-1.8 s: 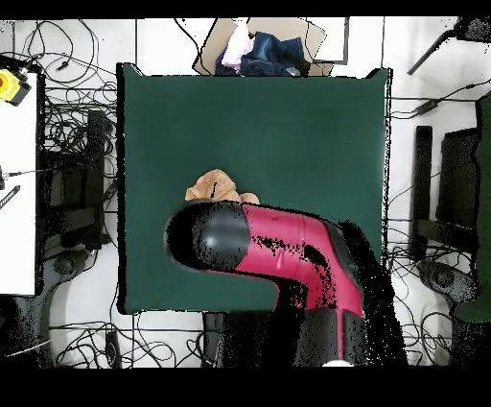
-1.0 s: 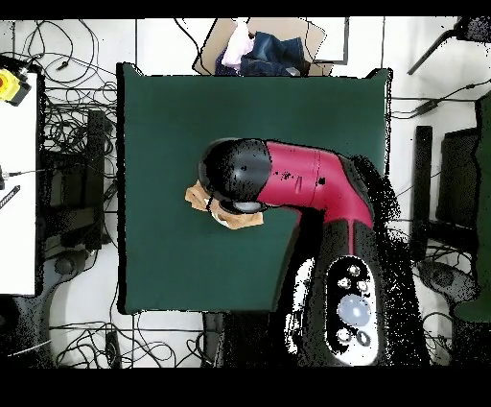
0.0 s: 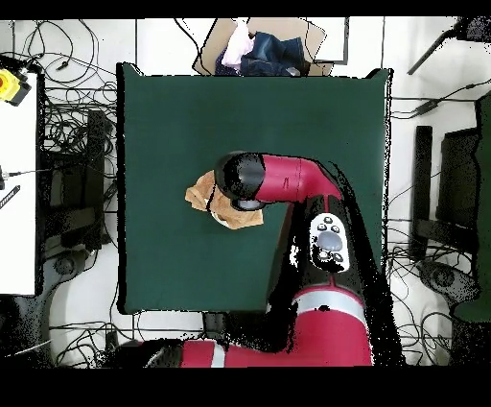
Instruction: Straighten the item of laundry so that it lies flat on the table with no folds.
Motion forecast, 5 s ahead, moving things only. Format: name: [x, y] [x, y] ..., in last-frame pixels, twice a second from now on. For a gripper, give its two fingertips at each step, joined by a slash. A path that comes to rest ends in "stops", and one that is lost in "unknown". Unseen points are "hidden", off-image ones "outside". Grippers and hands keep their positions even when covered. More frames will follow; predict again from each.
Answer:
gripper: [246, 190]/[261, 189] [245, 184]/[259, 183] [246, 181]/[259, 180] stops

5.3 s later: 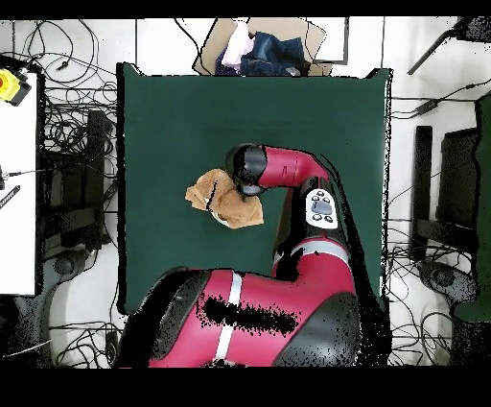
gripper: [246, 180]/[259, 179] [246, 180]/[259, 179] [246, 180]/[259, 179] [247, 180]/[260, 180] [251, 174]/[265, 174] [254, 168]/[269, 168] [247, 172]/[262, 171] [233, 174]/[248, 173] [227, 176]/[241, 174] [227, 176]/[241, 174] [225, 189]/[239, 187]

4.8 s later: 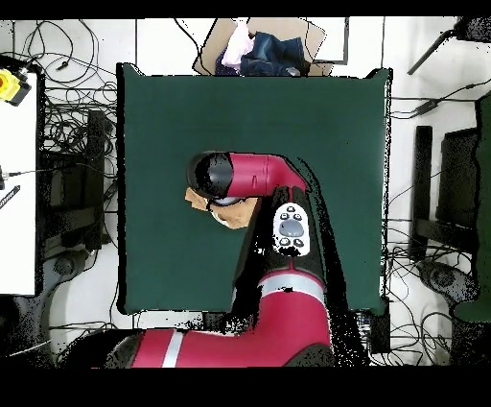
tan towel: [225, 200] [225, 200] [225, 200] [225, 200] [225, 200] [225, 200] [226, 201] [230, 202] [244, 206] [261, 209] [269, 209]
gripper: [226, 183]/[240, 181] [229, 201]/[243, 199] [233, 217]/[247, 215] [235, 220]/[248, 218] [236, 220]/[249, 218] [240, 221]/[253, 219] [247, 220]/[247, 220] [249, 221]/[249, 221] [264, 220]/[264, 220] [276, 226]/[276, 226] [282, 231]/[282, 231]

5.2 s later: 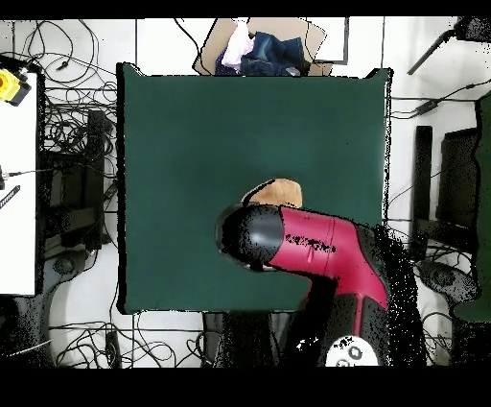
tan towel: [272, 209] [277, 207] [288, 203] [293, 212] [296, 226] [312, 226] [336, 219] [334, 211] [325, 207] [316, 217] [300, 219]
gripper: [283, 235]/[283, 235] [287, 233]/[287, 233] [300, 226]/[300, 226] [312, 241]/[312, 241] [290, 248]/[290, 248] [313, 245]/[313, 245] [342, 236]/[342, 236] [337, 227]/[337, 227] [338, 225]/[338, 225] [331, 227]/[331, 227] [309, 225]/[309, 225]

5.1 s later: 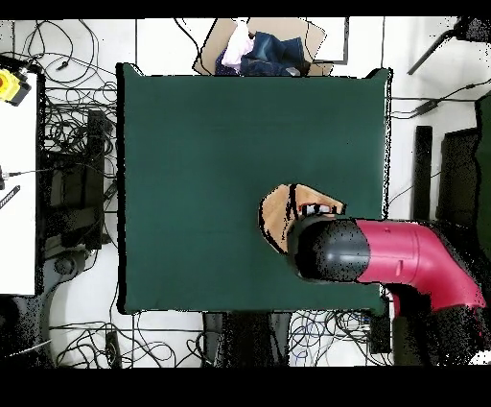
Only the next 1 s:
tan towel: [297, 219] [276, 225] [274, 232]
gripper: [308, 225]/[308, 225] [287, 230]/[287, 230] [283, 238]/[283, 238]

